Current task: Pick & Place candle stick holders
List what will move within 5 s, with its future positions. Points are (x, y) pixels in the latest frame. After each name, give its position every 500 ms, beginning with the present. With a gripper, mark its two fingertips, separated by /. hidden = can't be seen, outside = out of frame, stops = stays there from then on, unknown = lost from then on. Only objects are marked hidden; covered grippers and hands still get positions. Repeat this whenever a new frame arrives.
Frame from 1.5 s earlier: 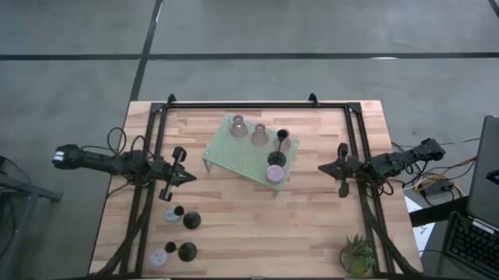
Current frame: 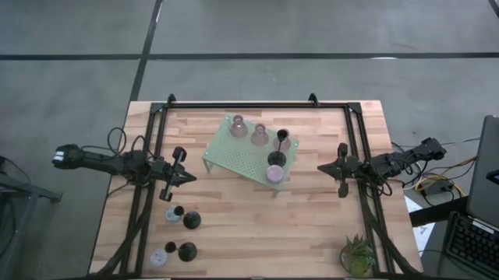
robot's left gripper: (197, 179)/(197, 180) (189, 169)/(189, 170) (174, 158)/(174, 159) (191, 167)/(189, 169) (196, 184)/(186, 193) (189, 200)/(178, 208) (184, 207)/(173, 215) (186, 208)/(176, 216) (189, 211)/(179, 219) (191, 210)/(182, 217) (194, 207)/(186, 215)

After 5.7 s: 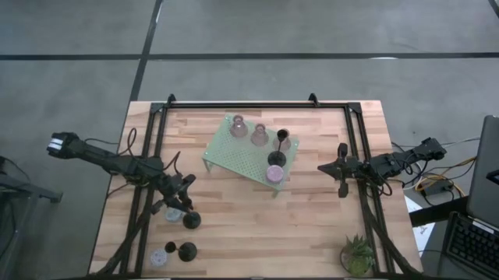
medium black candlestick holder: (191, 214) (196, 207) (209, 187) (223, 167) (236, 148) (246, 141) (253, 140) (256, 141) stops
robot's left gripper: (192, 209)/(189, 211) (198, 199)/(197, 200) (204, 170)/(203, 172) (216, 151)/(217, 153) (235, 134)/(236, 135) (248, 129)/(248, 130) (257, 128)/(257, 129) (259, 128)/(259, 130) (260, 130)/(260, 131) (259, 130)/(260, 132) (258, 130)/(260, 136)

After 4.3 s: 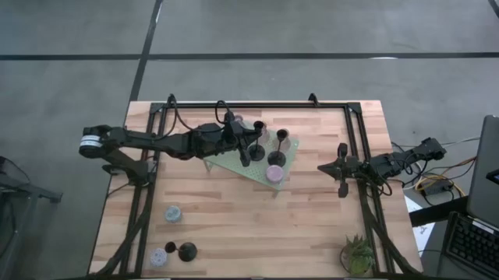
robot's left gripper: (260, 130)/(260, 131) (258, 130)/(260, 134) (256, 133)/(260, 143) (239, 140)/(243, 151) (212, 168)/(211, 180) (198, 198)/(193, 209) (188, 224)/(179, 234) (178, 237)/(164, 245) (180, 234)/(168, 243) (186, 247)/(173, 257) (187, 255)/(181, 260)

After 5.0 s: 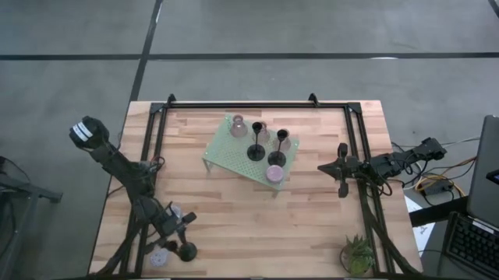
tall black candlestick holder: (182, 250) (194, 228) (206, 206) (215, 178) (220, 148) (223, 134) (229, 133) (234, 131) stops
robot's left gripper: (187, 255)/(181, 260) (196, 242)/(196, 243) (211, 202)/(211, 202) (222, 166)/(222, 167) (225, 132)/(225, 132) (227, 115)/(227, 115) (235, 114)/(235, 114) (242, 112)/(242, 112) (241, 110)/(241, 110) (241, 112)/(242, 112) (241, 115)/(246, 121)

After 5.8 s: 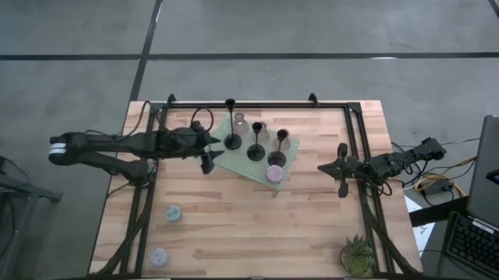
robot's left gripper: (221, 140)/(224, 150) (203, 166)/(204, 176) (185, 190)/(187, 199) (173, 208)/(176, 216) (172, 211)/(179, 223) (168, 213)/(174, 226) (166, 208)/(173, 221) (167, 211)/(174, 224) stops

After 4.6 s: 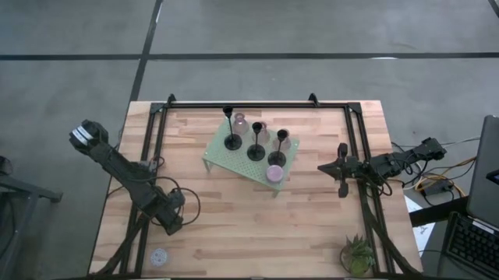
blue glass candle holder: hidden hidden hidden hidden (196, 195) (212, 177) (225, 171) (236, 169) (245, 167) stops
robot's left gripper: (168, 213)/(175, 226) (169, 212)/(176, 225) (170, 213)/(176, 226) (176, 210)/(182, 222) (191, 198)/(197, 210) (215, 173)/(221, 184) (228, 161)/(236, 172) (242, 159)/(249, 173) (245, 158)/(252, 171) (244, 156)/(252, 171) (245, 153)/(253, 168)

